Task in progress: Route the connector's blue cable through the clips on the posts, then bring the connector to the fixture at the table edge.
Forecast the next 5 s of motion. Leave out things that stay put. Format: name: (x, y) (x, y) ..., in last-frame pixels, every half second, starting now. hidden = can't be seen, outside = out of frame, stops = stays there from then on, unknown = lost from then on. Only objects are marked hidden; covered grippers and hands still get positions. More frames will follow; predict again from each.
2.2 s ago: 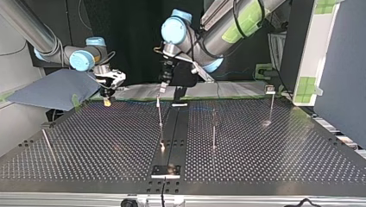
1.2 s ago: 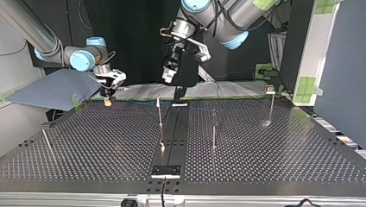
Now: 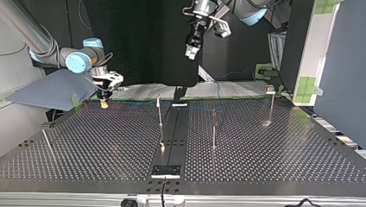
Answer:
small black connector: (108, 103) (95, 112) (76, 114) (56, 117) (50, 116) (39, 116) (39, 115) (44, 115) (45, 114) (43, 114) (45, 116)
thin blue cable: (192, 107) (187, 104) (180, 102) (174, 101) (171, 100) stops
robot's left gripper: (190, 56) (197, 43) (202, 36) (203, 41) (202, 43) stops
robot's right gripper: (107, 103) (94, 112) (70, 119) (55, 117) (48, 116) (35, 116) (39, 116) (43, 116) stops

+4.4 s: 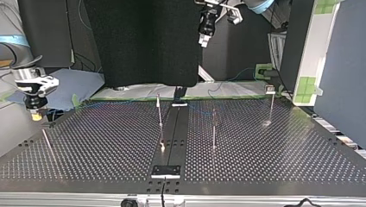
small black connector: (42, 114) (45, 116) (47, 118) (48, 119) (50, 120) stops
robot's right gripper: (40, 115) (42, 117) (46, 120) (47, 122) stops

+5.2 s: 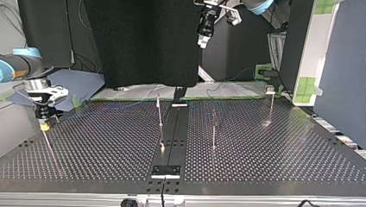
robot's left gripper: (202, 45) (202, 45) (202, 45) (202, 45) (202, 45) (202, 45) (202, 45) (202, 46) (201, 47) (201, 54) (206, 56)
robot's right gripper: (49, 124) (49, 124) (49, 124) (48, 124) (46, 124) (44, 124) (39, 120) (38, 113) (37, 110) (63, 102) (84, 98)

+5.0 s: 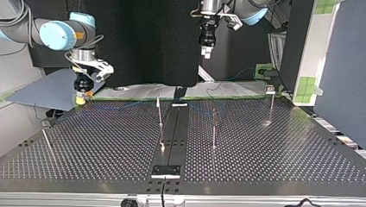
robot's left gripper: (206, 56) (205, 56) (205, 56) (210, 56) (210, 56) (215, 54) stops
robot's right gripper: (84, 98) (104, 91) (125, 82) (138, 70) (156, 61) (151, 61) (148, 61) stops

